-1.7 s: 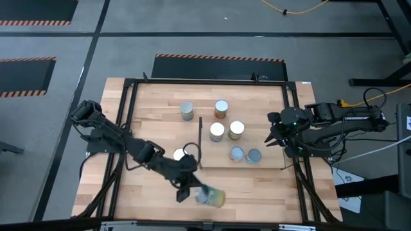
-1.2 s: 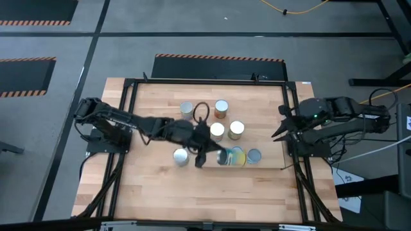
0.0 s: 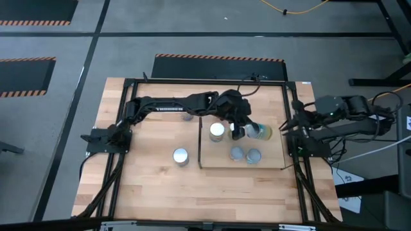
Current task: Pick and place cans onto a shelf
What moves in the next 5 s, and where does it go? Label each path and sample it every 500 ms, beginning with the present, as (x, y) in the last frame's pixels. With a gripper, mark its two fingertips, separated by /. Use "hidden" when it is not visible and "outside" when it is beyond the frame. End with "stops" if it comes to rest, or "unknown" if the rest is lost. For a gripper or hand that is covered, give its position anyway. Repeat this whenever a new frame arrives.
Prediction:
yellow and teal can: (259, 132) (257, 133) (254, 135) (253, 136) (251, 137) (251, 138) stops
robot's left gripper: (253, 123)/(253, 123) (250, 127)/(250, 127) (249, 127)/(249, 127) (246, 129)/(246, 129) (246, 130)/(246, 130) (246, 132)/(246, 132) (246, 131)/(246, 131) (246, 131)/(247, 132) (246, 128)/(247, 130) (246, 128)/(247, 130) (241, 127)/(241, 129)
robot's right gripper: (282, 135)/(281, 131) (271, 130)/(271, 126) (266, 133)/(266, 129) (264, 134)/(264, 131) (262, 136)/(261, 133) (261, 137)/(260, 134) (260, 138)/(260, 135) (260, 139)/(259, 135) (260, 139)/(260, 135) (261, 134)/(261, 130) (253, 133)/(253, 130)

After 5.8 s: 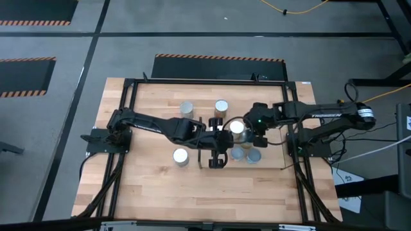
yellow and teal can: (247, 139) (247, 139) (248, 138) (249, 137) (251, 136) (253, 134) stops
robot's left gripper: (230, 142)/(230, 145) (229, 143)/(229, 146) (229, 143)/(229, 146) (229, 143)/(229, 146) (229, 143)/(229, 146) (229, 143)/(229, 146) (229, 143)/(229, 145) (211, 129)/(210, 132) (188, 119)/(189, 121) (182, 121)/(182, 123) (182, 121)/(182, 124)
robot's right gripper: (249, 130)/(249, 127) (248, 131)/(248, 129) (249, 130)/(249, 130) (255, 126)/(255, 126) (256, 123)/(256, 123) (256, 124)/(256, 123) (256, 125)/(256, 122) (256, 123)/(256, 120) (243, 108)/(243, 105) (227, 88)/(227, 86) (222, 91)/(223, 89)

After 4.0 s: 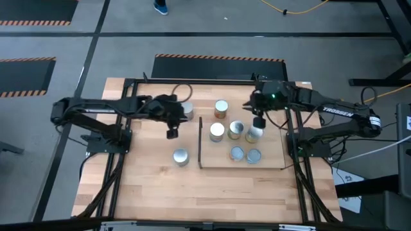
orange labeled can: (221, 109) (221, 109) (221, 109) (221, 109) (220, 109) (220, 109) (220, 109) (220, 110) (220, 110) (229, 108) (254, 105)
robot's right gripper: (243, 108)/(243, 105) (227, 88)/(227, 86) (222, 91)/(223, 89) (222, 97)/(223, 95) (221, 101)/(221, 99) (220, 101)/(220, 99) (219, 100)/(220, 98) (221, 103)/(221, 101) (221, 102)/(221, 102) (228, 98)/(228, 98) (260, 93)/(260, 93)

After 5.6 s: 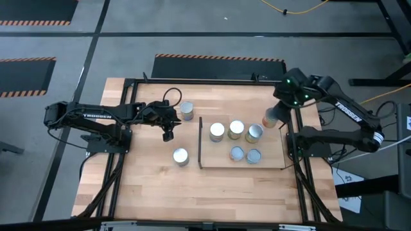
orange labeled can: (271, 118) (271, 127) (272, 133) stops
robot's right gripper: (275, 108)/(275, 108) (277, 122)/(277, 122) (275, 123)/(275, 123) (274, 122)/(274, 122) (274, 122)/(275, 122) (274, 122)/(275, 122) (274, 122)/(274, 122) (275, 122)/(275, 121) (275, 124)/(276, 118) (275, 121)/(277, 115) (272, 113)/(274, 107)

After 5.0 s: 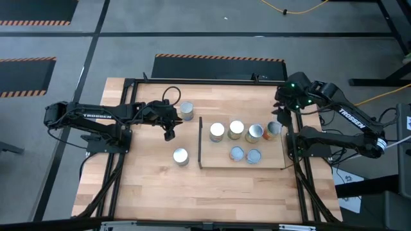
silver can: (187, 111) (187, 111) (187, 111) (187, 111) (187, 111) (187, 111) (187, 112) (191, 108) (196, 102) (201, 97) (218, 134)
robot's left gripper: (183, 120)/(183, 122) (183, 120)/(183, 122) (183, 120)/(183, 122) (182, 107)/(183, 109) (175, 96)/(180, 98) (178, 102)/(182, 104) (179, 106)/(184, 108) (181, 106)/(181, 107) (182, 101)/(182, 101) (193, 85)/(193, 85) (215, 122)/(215, 122)
robot's right gripper: (272, 113)/(274, 107) (259, 91)/(262, 84) (258, 89)/(261, 83) (251, 88)/(253, 81) (250, 88)/(252, 81) (249, 89)/(252, 82) (249, 89)/(252, 82) (249, 89)/(252, 82) (249, 89)/(252, 82) (249, 89)/(252, 83) (248, 117)/(246, 112)

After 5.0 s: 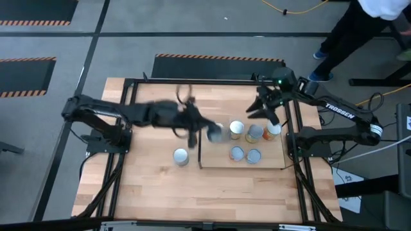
silver can: (218, 134) (231, 185) (229, 191) stops
robot's left gripper: (215, 122)/(215, 122) (233, 175)/(233, 175) (232, 184)/(232, 184) (231, 186)/(231, 186) (231, 185)/(230, 187) (231, 180)/(230, 182) (219, 163)/(219, 165) stops
robot's right gripper: (248, 117)/(246, 112) (251, 143)/(247, 137) (251, 154)/(248, 148) (253, 162)/(250, 154) (254, 164)/(251, 157) (246, 169)/(242, 161) (239, 188)/(234, 181) (231, 194)/(226, 187) (227, 193)/(223, 186) (225, 192)/(220, 185) (226, 184)/(222, 177)

